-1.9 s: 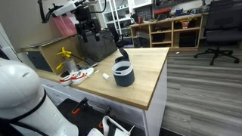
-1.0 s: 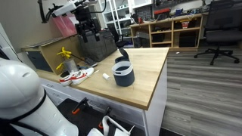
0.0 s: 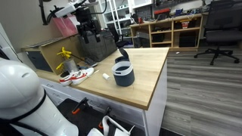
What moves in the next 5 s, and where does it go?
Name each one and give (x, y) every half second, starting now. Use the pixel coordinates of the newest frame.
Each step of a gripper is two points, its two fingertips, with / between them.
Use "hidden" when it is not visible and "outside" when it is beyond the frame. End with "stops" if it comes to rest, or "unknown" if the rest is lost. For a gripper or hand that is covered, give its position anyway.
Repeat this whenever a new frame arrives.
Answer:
gripper: (99, 42)/(88, 43) (106, 48)/(98, 49) (119, 52)/(113, 51) (128, 51)/(121, 51) (129, 46)/(121, 46) (126, 47)/(117, 49) (126, 47)/(117, 49) (128, 45)/(119, 46) (127, 53)/(119, 53) (127, 54)/(118, 54) (127, 59)/(118, 59)

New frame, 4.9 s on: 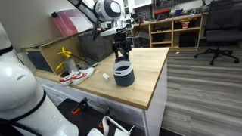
gripper: (127, 58)/(118, 58) (126, 65)/(117, 64) (127, 67)/(118, 66) (128, 69)/(119, 67) (125, 71)/(120, 70) (123, 72)/(122, 72) (126, 71)/(120, 72) (126, 69)/(115, 73) (123, 67)/(114, 72) (121, 67)/(114, 72) (120, 69)/(116, 73)

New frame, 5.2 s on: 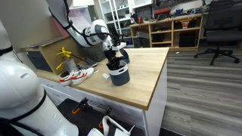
dark blue bin with white rim: (119, 73) (119, 73) (119, 73) (119, 73) (116, 73) (120, 74) (124, 74) (125, 75) (124, 76) stops
gripper: (119, 71)/(117, 74) (118, 72)/(118, 73) (120, 73)/(120, 73) (122, 73)/(118, 76) (120, 73)/(114, 77) (123, 73)/(119, 77) (130, 73)/(125, 77) (128, 76)/(126, 77) (125, 79)/(125, 79) (125, 78)/(125, 78) (124, 73)/(124, 73)

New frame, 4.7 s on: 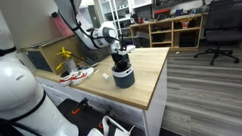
dark blue bin with white rim: (123, 76) (123, 76) (123, 76) (123, 76) (123, 76) (123, 76) (123, 76) (123, 76) (123, 76) (122, 76) (118, 76)
gripper: (125, 77)/(125, 77) (124, 70)/(124, 71) (127, 67)/(126, 68) (128, 69)/(126, 70) (128, 70)/(125, 72) (128, 68)/(124, 71) (129, 69)/(125, 72) (129, 71)/(125, 74) (128, 71)/(125, 74) (125, 73)/(122, 75) (116, 79)/(116, 79)

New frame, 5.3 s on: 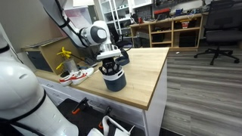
gripper: (115, 79)/(110, 80) (116, 70)/(111, 71) (117, 70)/(116, 70) (122, 72)/(116, 73) (122, 74)/(116, 75) (122, 74)/(115, 75) (118, 76)/(116, 76) (116, 76)/(116, 76) (116, 72)/(116, 72) (116, 69)/(115, 69) (118, 73)/(112, 73)

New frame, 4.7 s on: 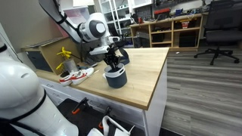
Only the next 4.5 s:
small white tube: hidden hidden hidden hidden hidden (116, 68) (114, 63) (111, 59) (107, 57) (104, 61)
gripper: (118, 69)/(114, 70) (119, 75)/(112, 75) (117, 75)/(115, 75) (117, 76)/(115, 76) (119, 76)/(117, 76) (115, 68)/(112, 68) (112, 63)/(110, 63) (110, 58)/(107, 58) (105, 57)/(103, 57) (102, 60)/(100, 61)

